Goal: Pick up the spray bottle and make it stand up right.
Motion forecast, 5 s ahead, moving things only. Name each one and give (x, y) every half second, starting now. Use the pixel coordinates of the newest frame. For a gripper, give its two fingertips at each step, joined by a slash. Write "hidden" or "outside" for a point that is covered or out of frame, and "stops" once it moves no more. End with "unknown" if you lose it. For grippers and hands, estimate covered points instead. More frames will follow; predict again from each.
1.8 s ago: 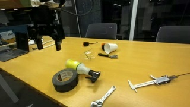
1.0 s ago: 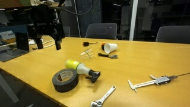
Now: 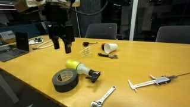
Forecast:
spray bottle with yellow label: (82, 69) (82, 69) (82, 69) (82, 69) (82, 70) (82, 71) (82, 72) (83, 72) (83, 70) (88, 62) (95, 57)
black tape roll: (65, 80) (65, 80) (65, 80) (65, 80) (65, 80) (65, 80) (67, 83) (67, 83) (65, 86) (63, 88) (62, 89)
clear safety glasses: (86, 51) (85, 50) hidden hidden (79, 48) (78, 47) (76, 47) stops
gripper: (69, 52)/(58, 49) (80, 64)/(75, 57) (83, 73)/(84, 65) (83, 71)/(90, 64) (78, 73)/(90, 69) (77, 76)/(91, 73) (81, 77)/(90, 74) (87, 78)/(92, 77) (89, 77)/(94, 76) (96, 58)/(101, 58) (108, 40)/(112, 42)

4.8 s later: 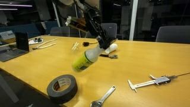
spray bottle with yellow label: (91, 56) (101, 57) (110, 58) (110, 60) (111, 61) stops
clear safety glasses: (76, 48) (77, 48) (78, 49) (79, 49) (80, 50) stops
gripper: (104, 45)/(108, 46) (112, 38)/(116, 39) (115, 40)/(119, 40) (115, 44)/(119, 43) (111, 44)/(119, 42) (108, 45)/(117, 43) (101, 47)/(109, 46) (96, 22)/(101, 25) outside outside (17, 3)/(30, 11)

